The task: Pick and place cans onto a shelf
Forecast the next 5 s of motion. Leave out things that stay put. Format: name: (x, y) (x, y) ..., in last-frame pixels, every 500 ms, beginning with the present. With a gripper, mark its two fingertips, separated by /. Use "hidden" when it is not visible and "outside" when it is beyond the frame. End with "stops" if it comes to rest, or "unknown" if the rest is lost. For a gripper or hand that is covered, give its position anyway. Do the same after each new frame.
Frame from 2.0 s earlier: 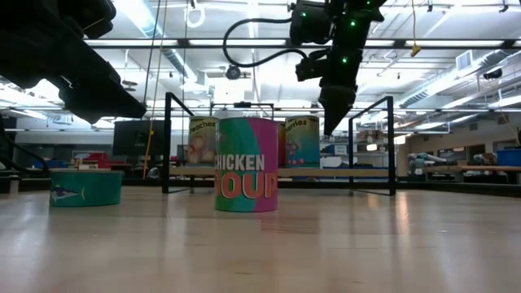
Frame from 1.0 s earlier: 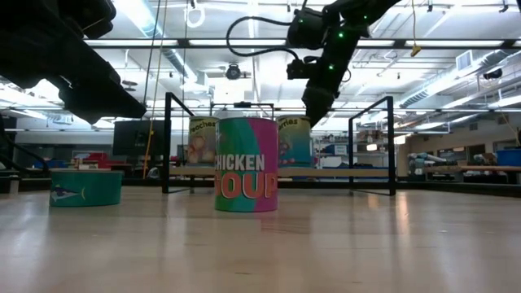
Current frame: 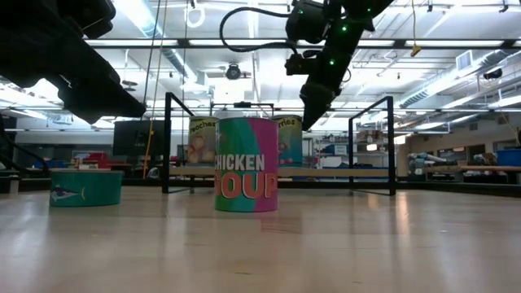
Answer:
cherries can: (285, 141) (277, 141) (271, 141) (271, 141) (271, 141) (271, 141) hidden hidden (271, 141) stops
chicken soup can: (246, 164) (246, 164) (246, 164) (246, 164) (246, 164) (251, 165) (263, 165) (274, 157) (292, 106) (311, 86) (315, 109)
robot's left gripper: (142, 111)/(108, 71) (138, 112)/(101, 71) (138, 113)/(101, 70) (158, 145)/(138, 125) (185, 163)/(183, 150) (166, 182)/(155, 168) (164, 184)/(154, 168) (164, 184)/(154, 168) (168, 181)/(157, 166) (172, 178)/(166, 162) (173, 178)/(169, 161)
robot's right gripper: (303, 128)/(311, 120) (305, 129)/(314, 121) (289, 106)/(298, 110) (255, 52)/(267, 78) (212, 77)/(240, 95) (203, 118)/(238, 120) (236, 147)/(266, 147) (262, 153)/(274, 150) (295, 94)/(296, 93) (314, 76)/(313, 78) (315, 126)/(316, 125)

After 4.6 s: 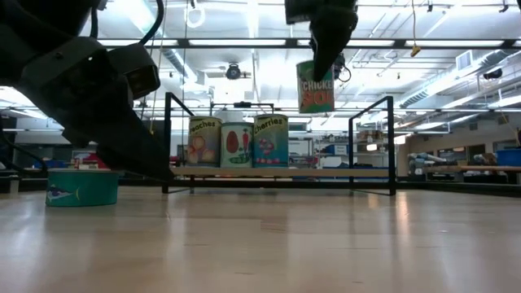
chicken soup can: (315, 86) (315, 115) (315, 143) (309, 143) stops
teal tuna can: (81, 188) (81, 188) (81, 188) (81, 188) (81, 188) (81, 188) (81, 188) (81, 188) (81, 188) (159, 191) (225, 192)
robot's left gripper: (172, 179)/(166, 162) (175, 178)/(171, 161) (177, 177)/(174, 161) (176, 178)/(175, 160) (175, 179)/(172, 161) (186, 163)/(182, 143) (158, 123)/(126, 91) (87, 147)/(54, 129) (44, 182)/(8, 183) (154, 162)/(127, 161) (170, 179)/(163, 184)
robot's right gripper: (316, 81)/(315, 82) (315, 131)/(317, 131) (315, 136)/(313, 138) (308, 134)/(306, 136) (310, 135)/(308, 135) (312, 117)/(311, 116) (300, 82)/(297, 90) (293, 64)/(287, 76) (299, 51)/(290, 68) (300, 40)/(292, 62) (304, 38)/(296, 61)

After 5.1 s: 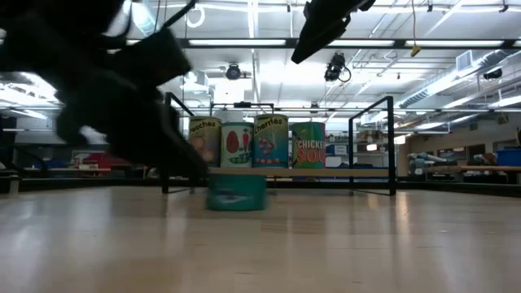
teal tuna can: (236, 192) (275, 192) (314, 193) (337, 193) (337, 193) (341, 192) (353, 181) (356, 155) (354, 144) (352, 153) (351, 160)
robot's left gripper: (202, 173)/(198, 177) (227, 174)/(224, 179) (277, 177)/(281, 180) (261, 157)/(262, 159) (219, 149)/(215, 148) (205, 159)/(200, 159) (204, 159)/(200, 160) (204, 160)/(200, 160) (204, 160)/(200, 160) (204, 160)/(200, 161) (201, 162)/(196, 163)
robot's right gripper: (304, 39)/(296, 61) (330, 53)/(312, 71) (339, 53)/(316, 71) (330, 121)/(323, 127) (310, 157)/(309, 152) (317, 187)/(319, 176) (335, 194)/(331, 188) (355, 132)/(339, 129) (351, 146)/(339, 141) (353, 159)/(338, 156) (359, 157)/(340, 150)

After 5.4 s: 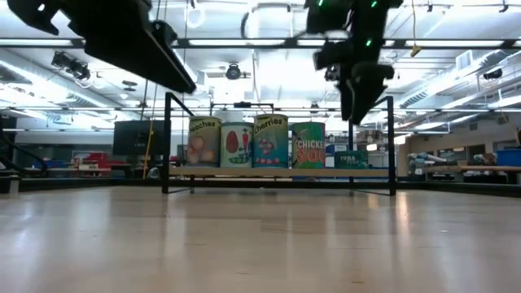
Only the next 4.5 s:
robot's left gripper: (197, 94)/(191, 93) (180, 77)/(176, 73) (163, 54)/(160, 45) (149, 56)/(147, 52) (133, 29)/(133, 28) (131, 18)/(130, 17) stops
robot's right gripper: (354, 125)/(345, 120) (355, 74)/(345, 82) (371, 46)/(361, 66) (391, 41)/(382, 66) (405, 44)/(395, 72) stops

